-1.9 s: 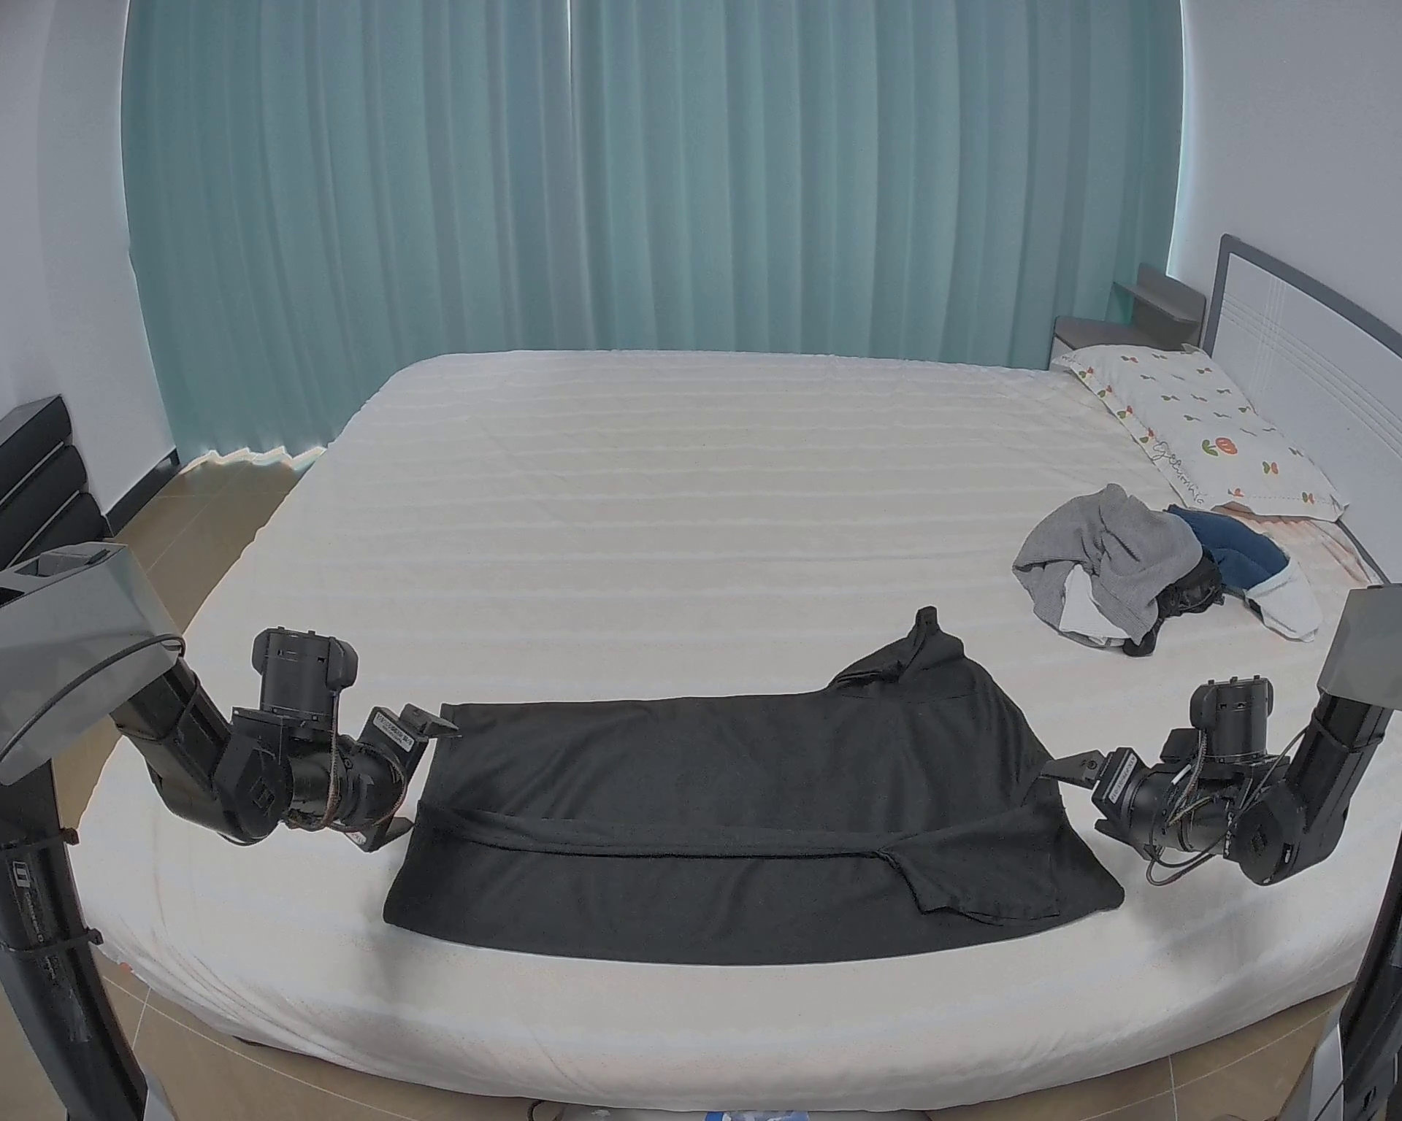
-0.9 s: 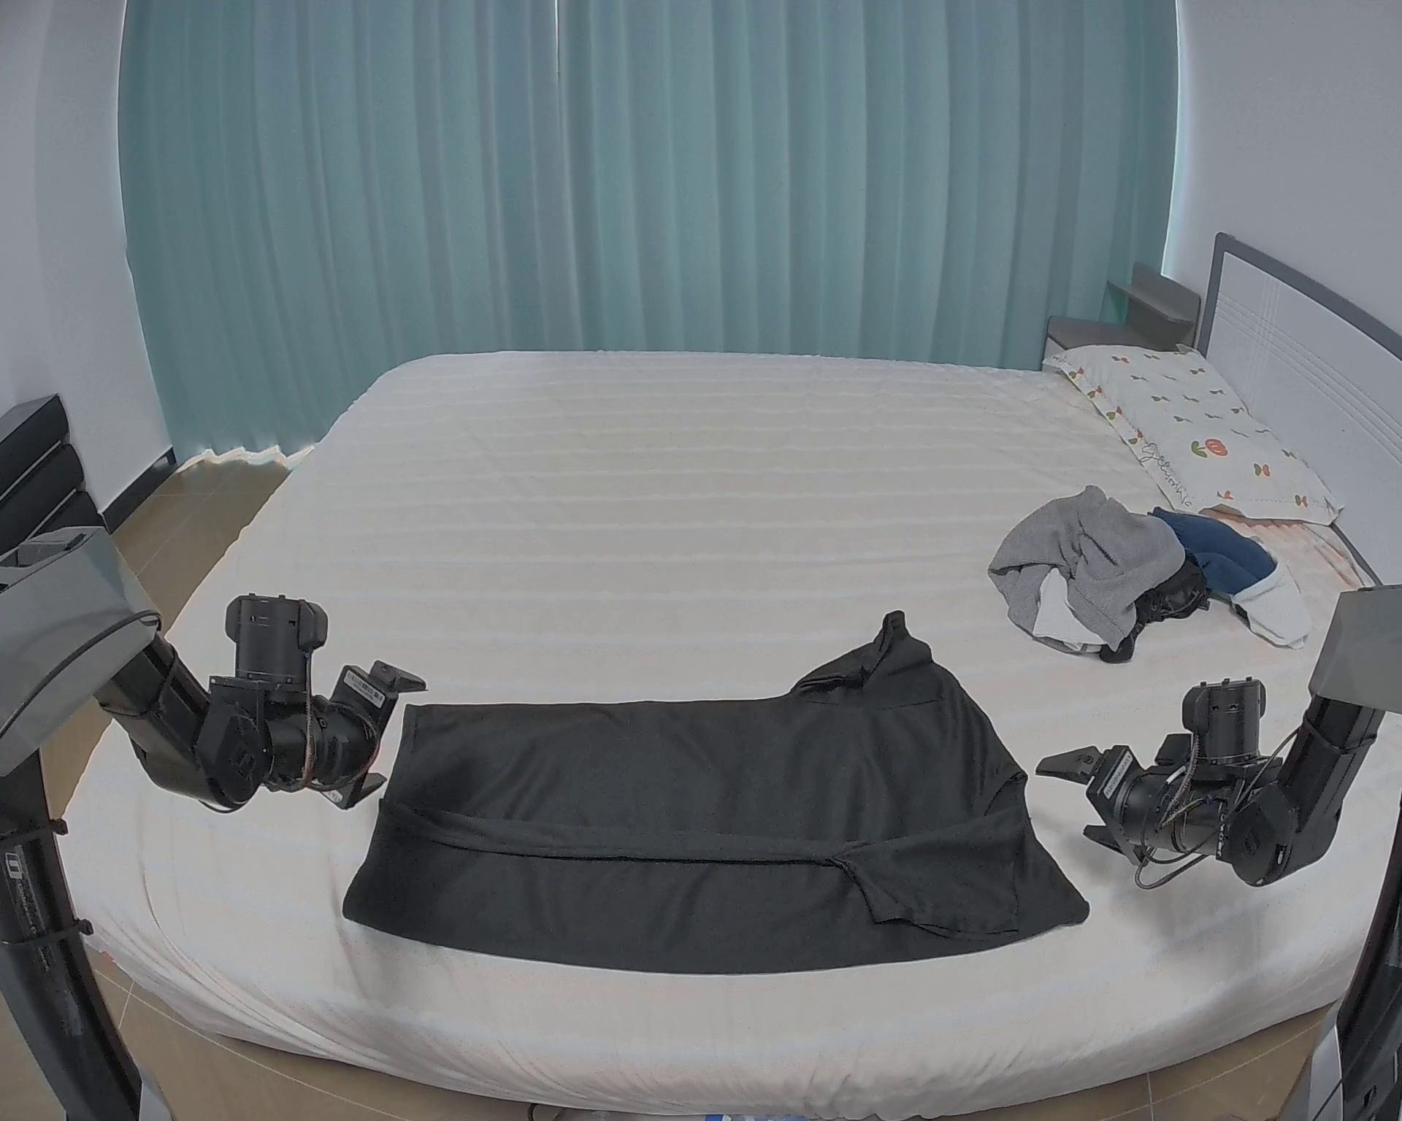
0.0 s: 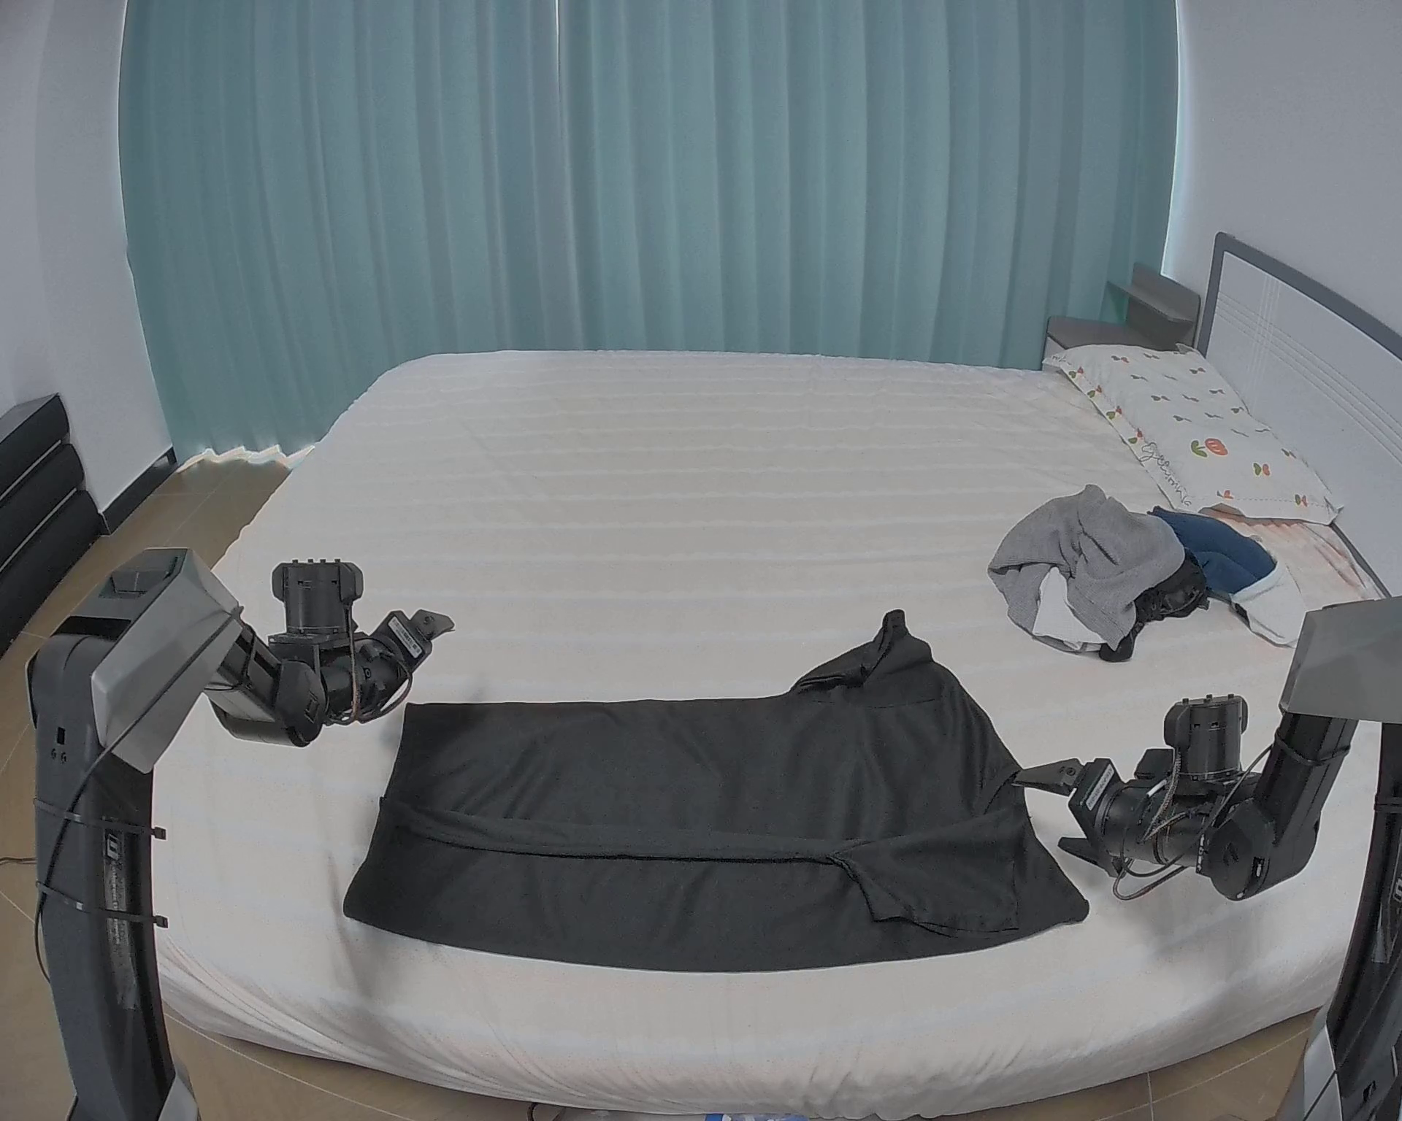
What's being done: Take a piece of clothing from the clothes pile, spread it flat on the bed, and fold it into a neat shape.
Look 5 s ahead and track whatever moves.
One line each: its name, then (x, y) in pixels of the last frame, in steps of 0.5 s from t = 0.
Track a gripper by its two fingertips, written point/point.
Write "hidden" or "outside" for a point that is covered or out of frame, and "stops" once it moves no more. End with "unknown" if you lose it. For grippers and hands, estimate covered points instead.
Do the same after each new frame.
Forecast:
black shirt: (729, 821) (729, 821) (729, 821) (729, 821) (729, 821) (730, 821) (731, 820) (732, 819) (721, 804) stops
robot's left gripper: (397, 690)/(452, 634) (406, 719)/(462, 667) (424, 709)/(427, 706) (422, 706)/(424, 702) (422, 713)/(424, 710) (422, 714)/(425, 710) (422, 713)/(424, 710) (419, 705)/(422, 702) (393, 678)/(396, 674) (385, 674)/(388, 670) (379, 666)/(382, 662)
robot's right gripper: (1021, 771)/(1062, 833) (1014, 780)/(1056, 841) (1023, 754)/(1065, 815) (987, 663)/(1044, 705) (924, 621)/(986, 654) (912, 644)/(972, 676) (951, 659)/(954, 661) (980, 639)/(983, 642) (988, 618)/(991, 620) stops

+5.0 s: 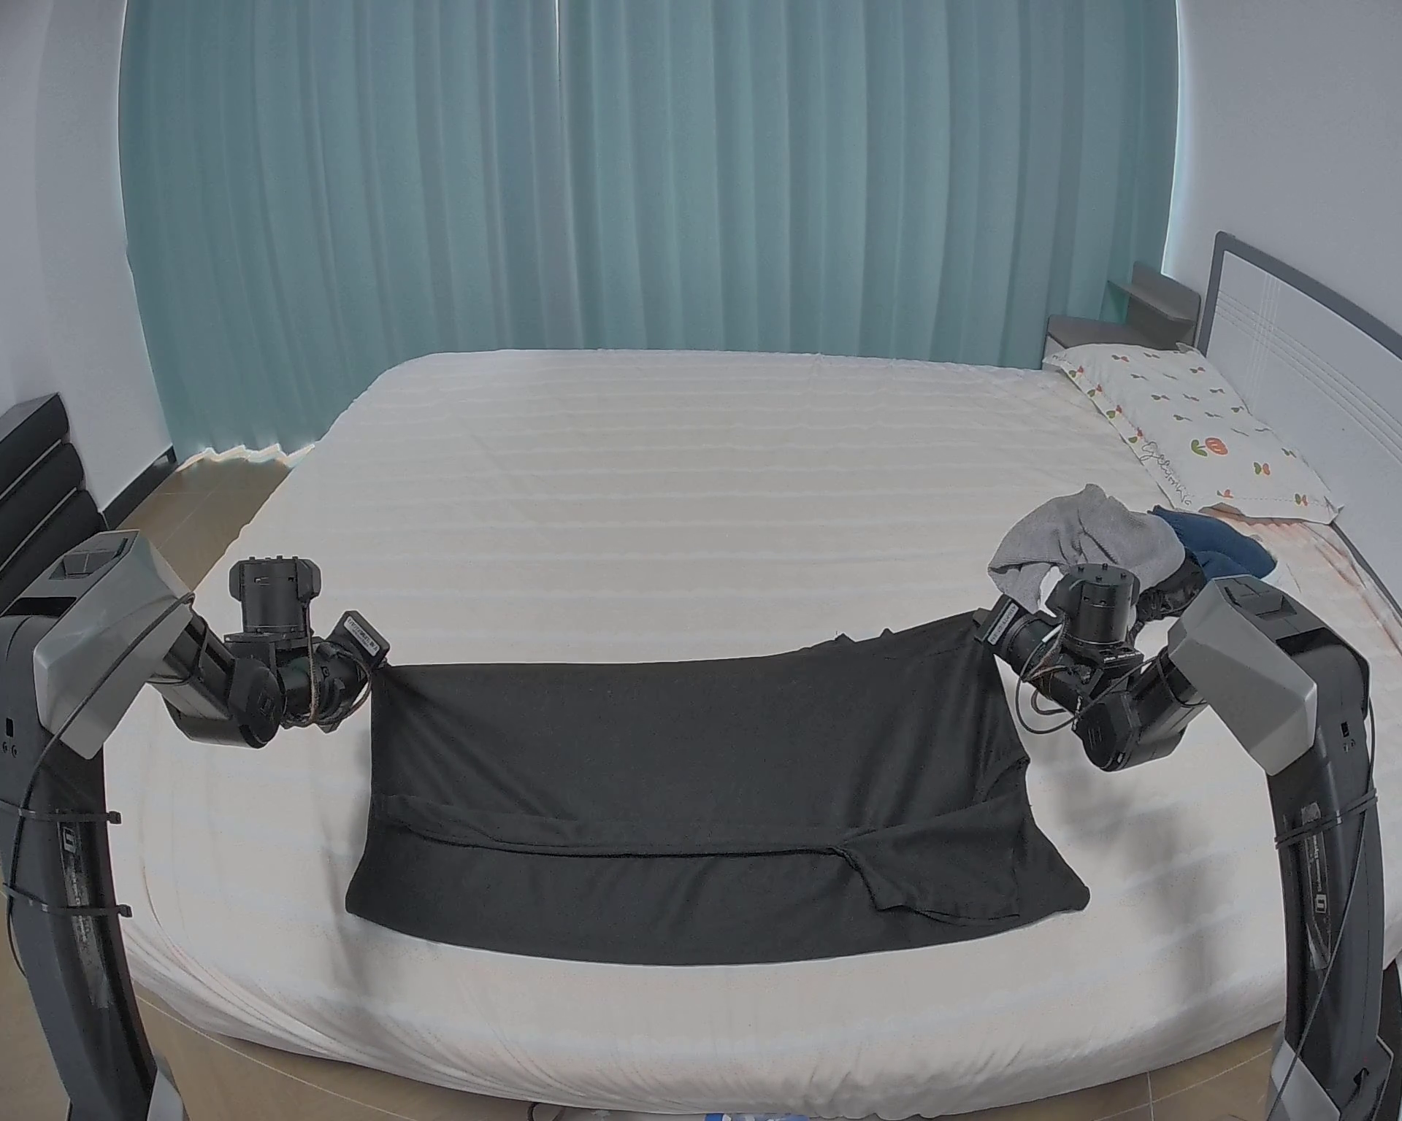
black shirt: (714, 795) (716, 799) (721, 808) (728, 839) (733, 850) (734, 855) (718, 821) (718, 825) (728, 849) stops
robot's left gripper: (379, 666)/(382, 662) (379, 667)/(381, 663) (377, 689)/(380, 686) (376, 765)/(380, 763) (385, 823)/(389, 821) (370, 801)/(374, 800) (372, 706)/(375, 703) (374, 710)/(377, 707) (365, 813)/(370, 812) (351, 836)/(385, 825) (322, 836)/(399, 805)
robot's right gripper: (986, 607)/(988, 610) (992, 624)/(995, 626) (999, 647)/(1002, 649) (1012, 719)/(1015, 721) (1022, 774)/(1025, 774) (1040, 767)/(1043, 768) (1042, 676)/(1045, 677) (1032, 700)/(1035, 702) (1034, 775)/(1038, 775) (1035, 791)/(1039, 791) (1019, 756)/(1080, 764)

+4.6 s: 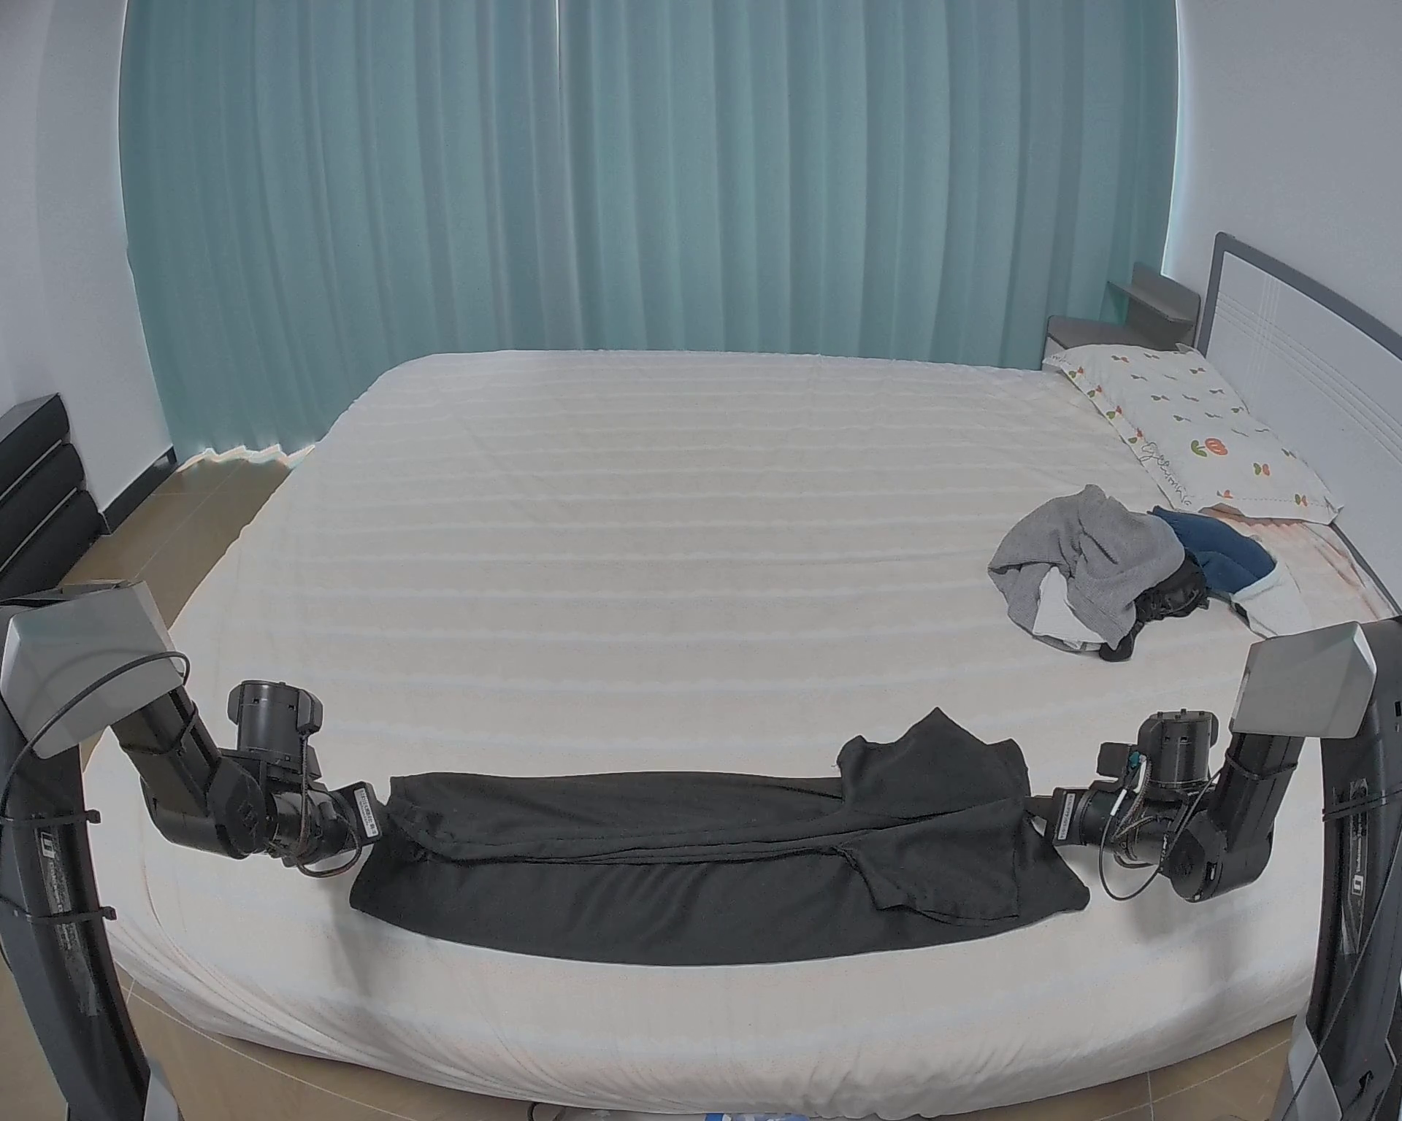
robot's left gripper: (337, 840)/(400, 821) (320, 832)/(394, 794) (348, 822)/(399, 751) (353, 827)/(404, 757) (353, 828)/(404, 758) (353, 828)/(404, 759) (356, 830)/(408, 761) (369, 829)/(428, 765) (376, 841)/(440, 778) (438, 861)/(511, 797) (427, 844)/(499, 781)
robot's right gripper: (1029, 792)/(1044, 792) (1025, 739)/(1084, 751) (974, 681)/(1030, 712) (947, 708)/(1004, 736) (973, 746)/(980, 749) (999, 756)/(1002, 758) (1018, 773)/(1022, 775) (998, 751)/(1051, 782) (1017, 728)/(1065, 785) (1018, 726)/(1061, 788) (1014, 741)/(1057, 803)

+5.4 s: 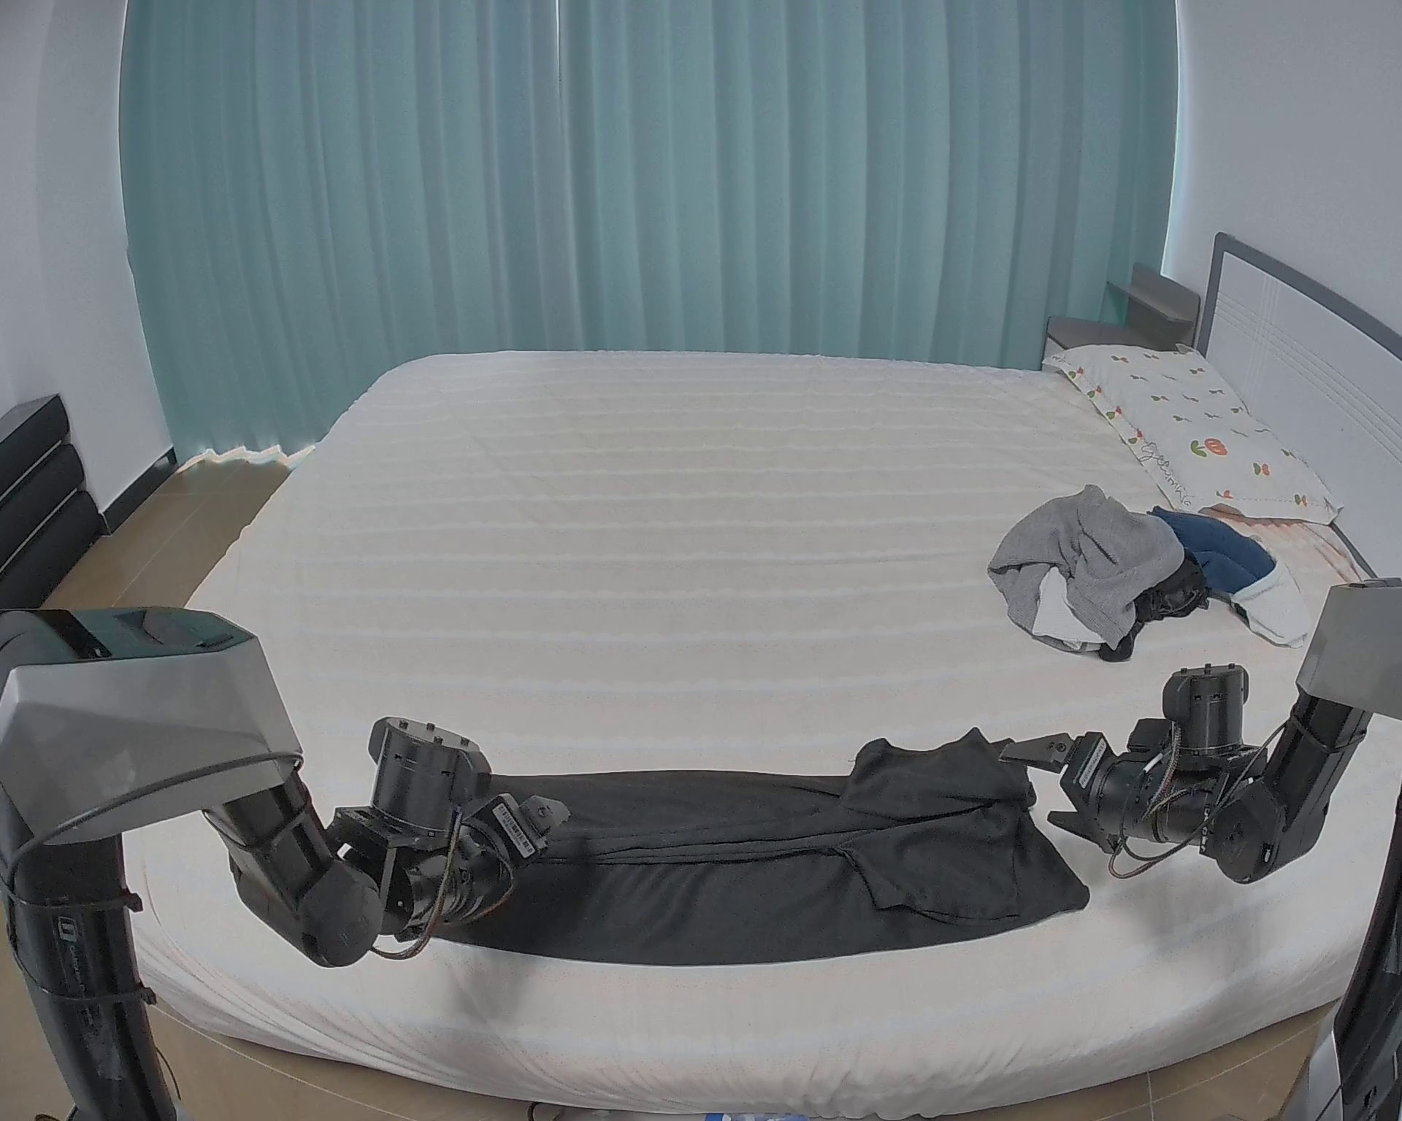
robot's left gripper: (480, 872)/(559, 816) (422, 845)/(489, 785) (361, 814)/(419, 751) (363, 815)/(415, 748) (363, 822)/(412, 752) (363, 827)/(413, 758) (364, 830)/(413, 761) (364, 822)/(413, 753) (376, 787)/(434, 728) (392, 783)/(442, 734) (397, 754)/(400, 750)
robot's right gripper: (1007, 745)/(1051, 806) (1003, 751)/(1048, 811) (1003, 754)/(1049, 815) (1003, 757)/(1049, 817) (999, 743)/(1046, 803) (967, 714)/(1030, 759) (995, 775)/(998, 777) (969, 748)/(1036, 779) (970, 711)/(1032, 753) (972, 701)/(1033, 747) (921, 674)/(991, 717)

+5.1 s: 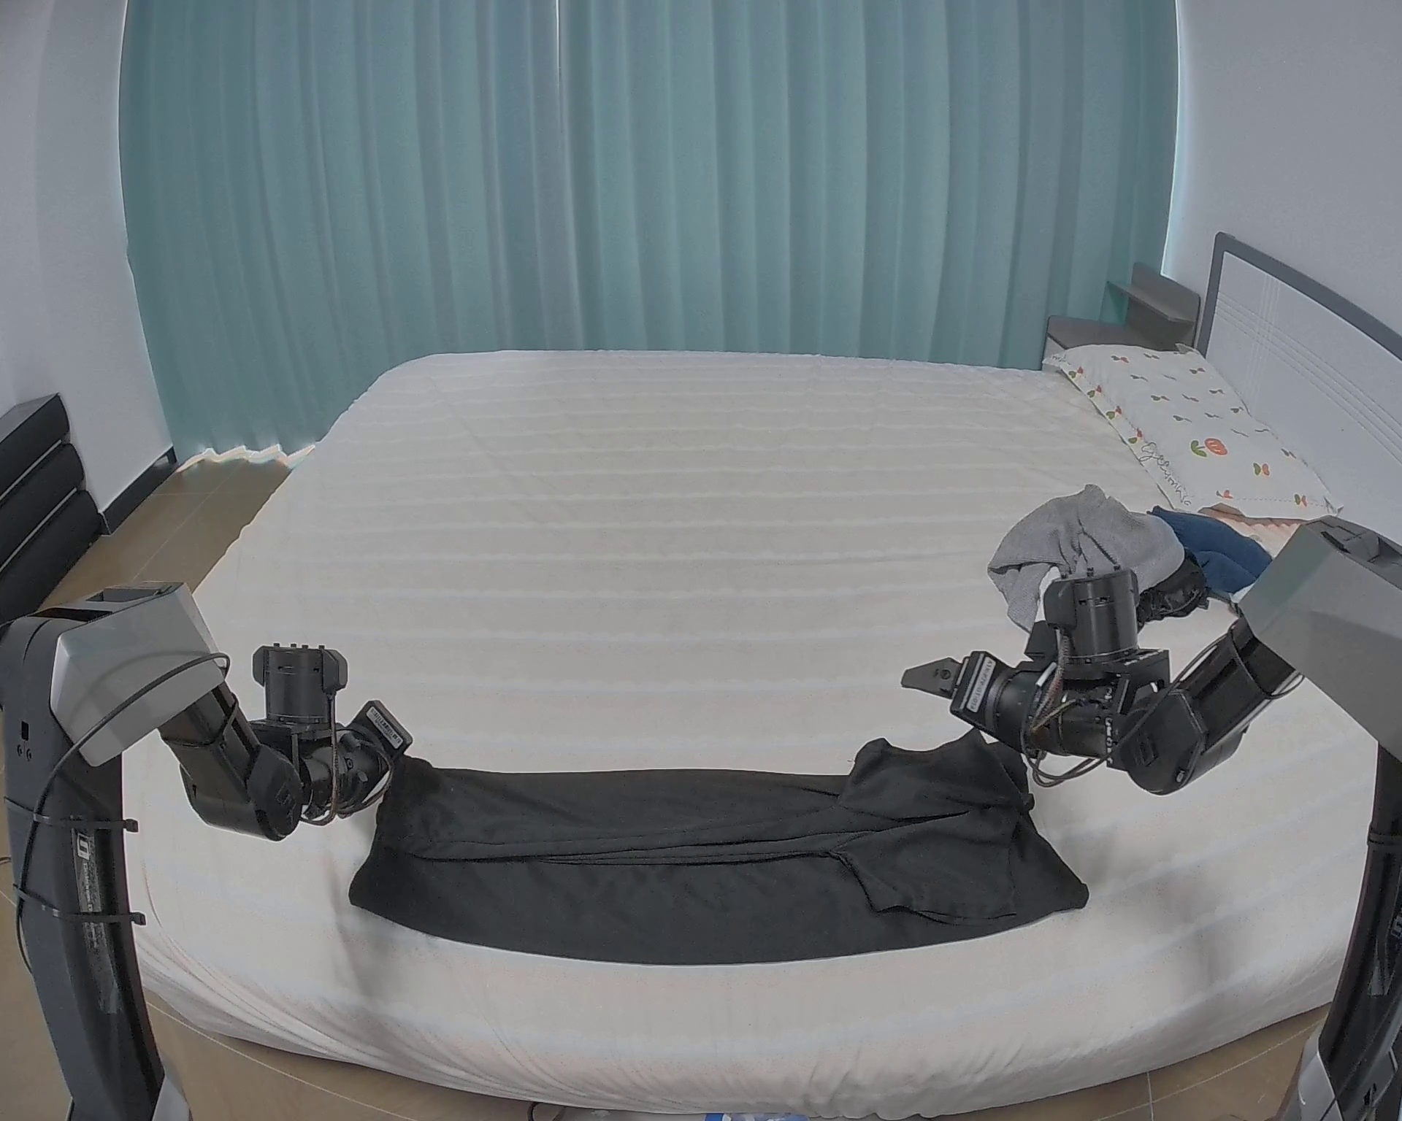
robot's left gripper: (392, 749)/(395, 746) (379, 752)/(382, 749) (380, 755)/(382, 752) (380, 756)/(383, 752) (380, 758)/(383, 754) (380, 759)/(383, 756) (388, 775)/(391, 771) (373, 779)/(377, 776) (355, 780)/(429, 744) (379, 821)/(453, 798) (385, 825)/(460, 808)
robot's right gripper: (896, 670)/(970, 710) (836, 706)/(920, 730) (836, 738)/(902, 745) (858, 758)/(863, 758) (850, 764)/(855, 764) (809, 755)/(902, 766) (915, 756)/(994, 799) (1021, 754)/(1065, 822) (1032, 781)/(1070, 851) (1024, 796)/(1061, 866) (1022, 800)/(1059, 870)

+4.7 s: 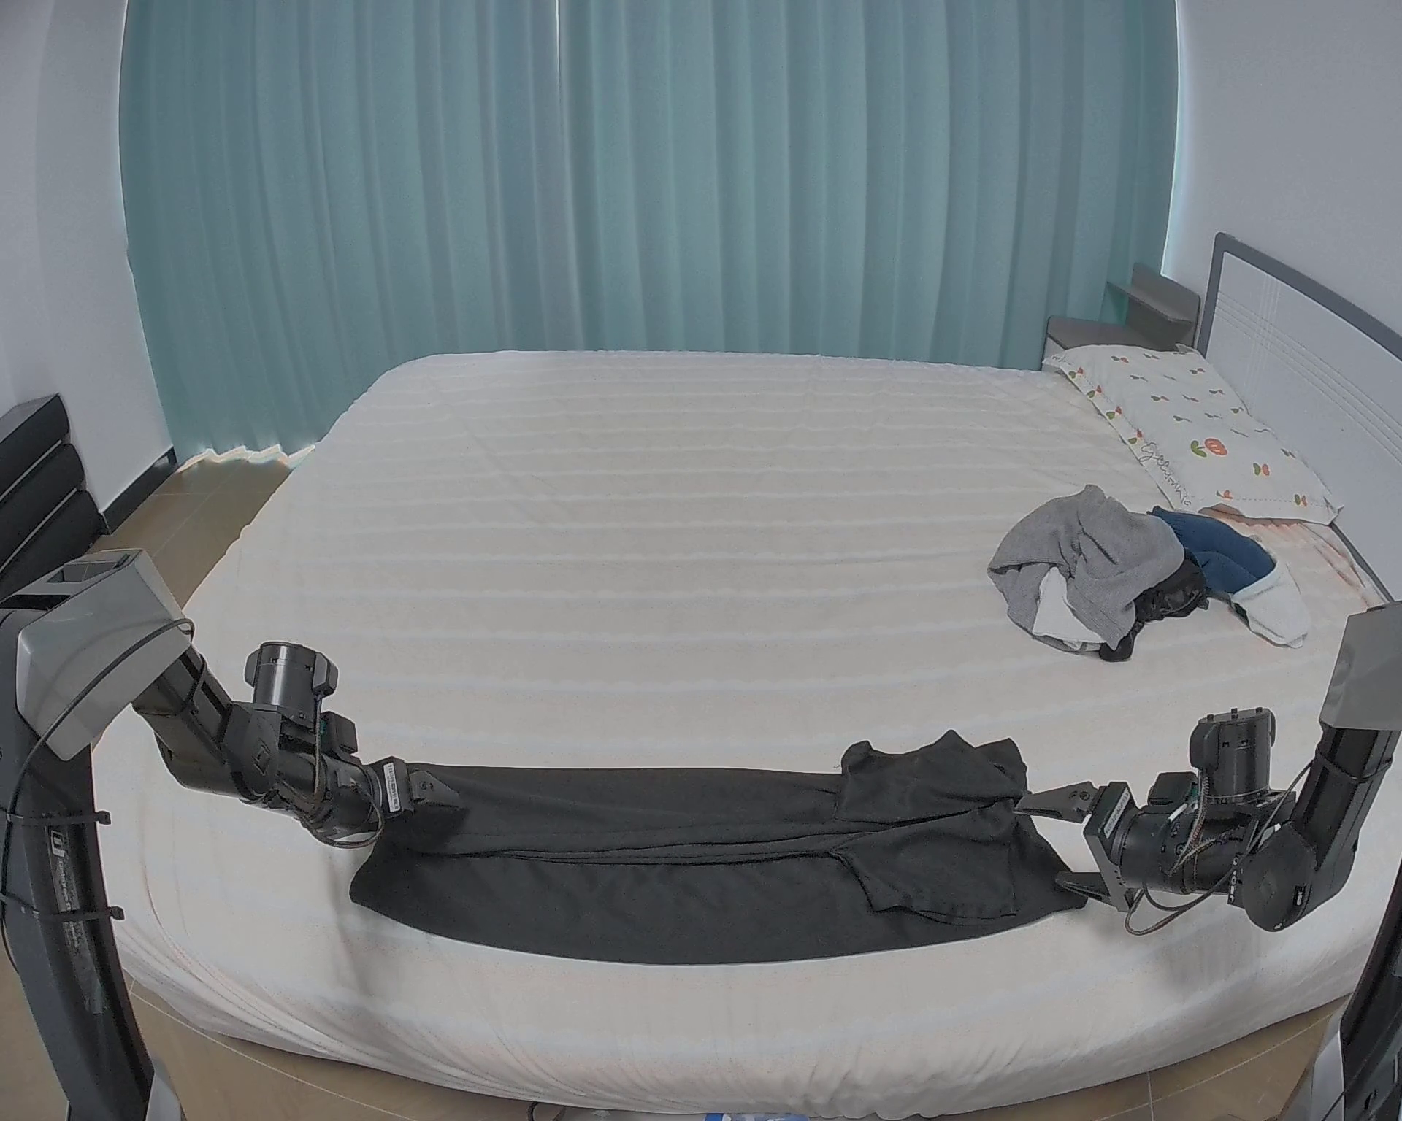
black shirt: (725, 854) (725, 854) (725, 854) (725, 854) (725, 854) (720, 840) (725, 806) (708, 799) (691, 792) (658, 790) (612, 797)
robot's left gripper: (383, 825)/(457, 804) (383, 831)/(457, 815) (380, 837)/(455, 822) (401, 831)/(446, 823) (413, 819)/(420, 818) (399, 800)/(406, 798) (400, 791)/(407, 789) (431, 759)/(438, 755) (475, 751)/(483, 747) (568, 711)/(578, 706) (640, 736)/(649, 732)

